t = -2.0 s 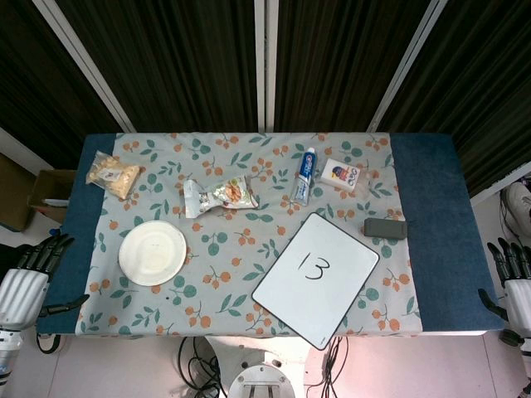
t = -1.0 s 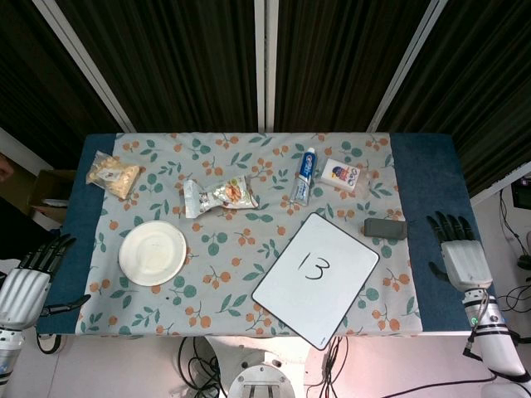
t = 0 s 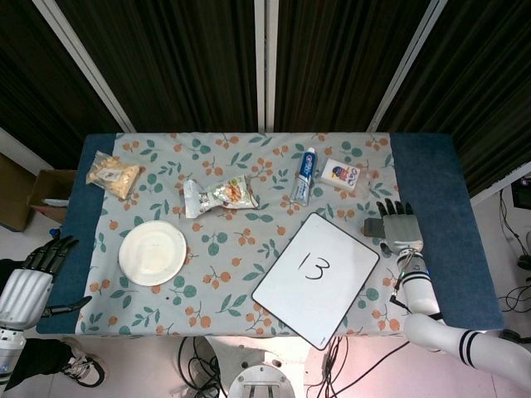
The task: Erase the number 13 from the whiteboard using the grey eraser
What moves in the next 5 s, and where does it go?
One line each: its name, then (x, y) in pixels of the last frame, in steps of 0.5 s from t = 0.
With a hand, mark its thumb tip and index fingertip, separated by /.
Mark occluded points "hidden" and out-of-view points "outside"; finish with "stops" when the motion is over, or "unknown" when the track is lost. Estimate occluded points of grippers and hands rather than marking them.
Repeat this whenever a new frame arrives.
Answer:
grey eraser: (386, 229) (386, 229) (386, 229) (386, 229) (385, 229) (384, 229) (386, 226) (367, 226) (346, 274) (334, 281) (324, 279)
right robot hand: (382, 243)/(377, 202) (380, 240)/(377, 206) (378, 240)/(375, 212) (376, 239)/(373, 214) (374, 239)/(371, 215) (373, 237)/(369, 215) (373, 235)/(370, 212) (356, 238)/(349, 216) (340, 289)/(324, 269) (329, 297)/(313, 278) (319, 295)/(302, 278)

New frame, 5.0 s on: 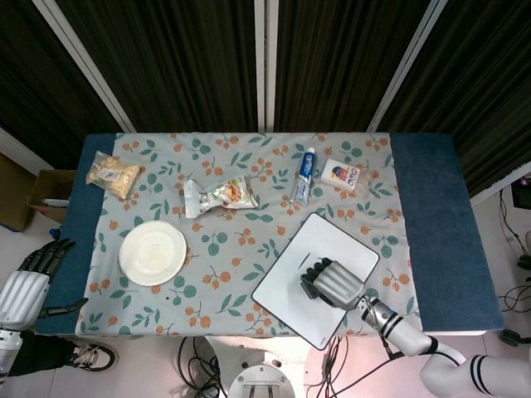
grey eraser: (324, 279) (315, 274) (303, 256) (308, 252) (334, 269) (324, 262) (300, 249) (298, 266) (331, 277) (374, 229) (385, 218)
right robot hand: (319, 295)/(302, 278) (311, 290)/(295, 273) (297, 271)/(281, 254) (300, 266)/(285, 249) (329, 284)/(313, 267) (318, 276)/(303, 258) (294, 264)/(279, 246) (293, 281)/(276, 264) (326, 293)/(310, 276) (366, 242)/(356, 221) (375, 229)/(367, 207)

